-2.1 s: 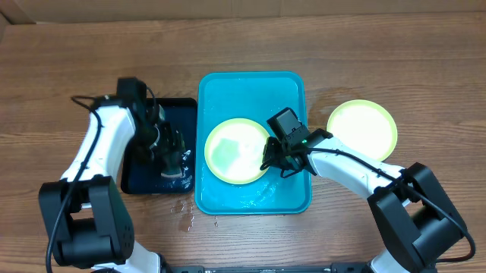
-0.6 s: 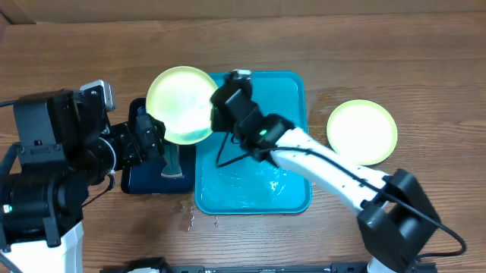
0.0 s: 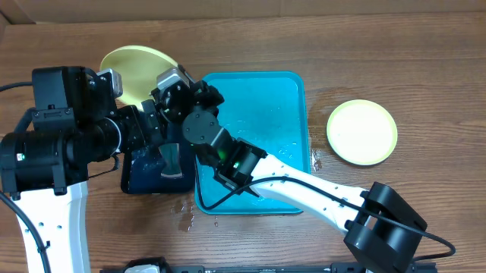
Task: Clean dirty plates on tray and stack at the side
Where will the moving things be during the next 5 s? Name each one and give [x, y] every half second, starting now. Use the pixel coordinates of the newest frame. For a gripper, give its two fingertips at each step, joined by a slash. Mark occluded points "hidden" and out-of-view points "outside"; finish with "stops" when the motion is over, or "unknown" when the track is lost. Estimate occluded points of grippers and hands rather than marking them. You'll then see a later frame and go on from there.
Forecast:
yellow-green plate: [141, 77] [136, 58] [150, 66] [208, 84] [289, 88] [352, 118] [361, 132] [361, 131] [358, 130] [344, 128] [342, 127]
robot's left gripper: [124, 134]/[166, 119] [117, 153]/[160, 137] [116, 153]/[160, 137] [115, 149]/[159, 133] [114, 140]/[158, 124] stops
robot's right gripper: [183, 70]/[183, 70] [180, 50]/[180, 50] [184, 53]/[184, 53] [234, 86]/[234, 86] [342, 96]/[342, 96] [402, 133]/[402, 133] [386, 140]/[405, 153] [387, 126]/[415, 141] [369, 133]/[393, 141] [354, 131]/[377, 138] [353, 111]/[380, 116]

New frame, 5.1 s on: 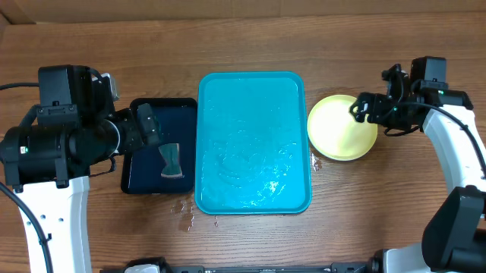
robot's right gripper: [350, 112]/[381, 117] [348, 113]/[380, 117] [348, 113]/[380, 117] [348, 113]/[380, 117] [360, 108]/[395, 112] [355, 86]/[390, 87] [353, 13]/outside [367, 22]/outside [371, 51]/[435, 28] [385, 89]/[458, 64] [386, 142]/[456, 119]

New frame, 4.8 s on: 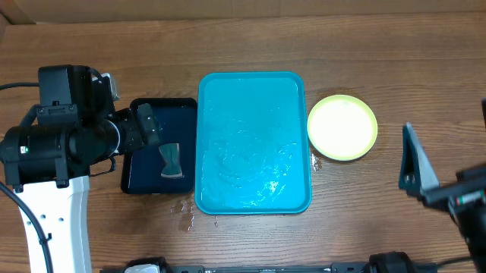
robot's left gripper: [114, 140]/[158, 124] [114, 140]/[158, 124] [114, 140]/[158, 124] [114, 140]/[158, 124] [114, 140]/[158, 124] [114, 140]/[158, 124] [114, 140]/[158, 124] [114, 140]/[158, 124] [112, 142]/[156, 126] [114, 169]/[158, 154] [94, 139]/[146, 137]
robot's right gripper: [393, 118]/[468, 93] [369, 154]/[431, 133] [359, 159]/[416, 142] [348, 152]/[392, 142] [344, 158]/[384, 150] stops

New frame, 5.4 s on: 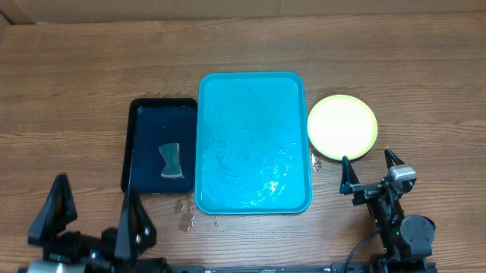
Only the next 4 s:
robot's left gripper: [65, 172]/[129, 182] [71, 175]/[135, 188] [115, 147]/[163, 155] [133, 148]/[174, 153] [142, 158]/[182, 162] stops

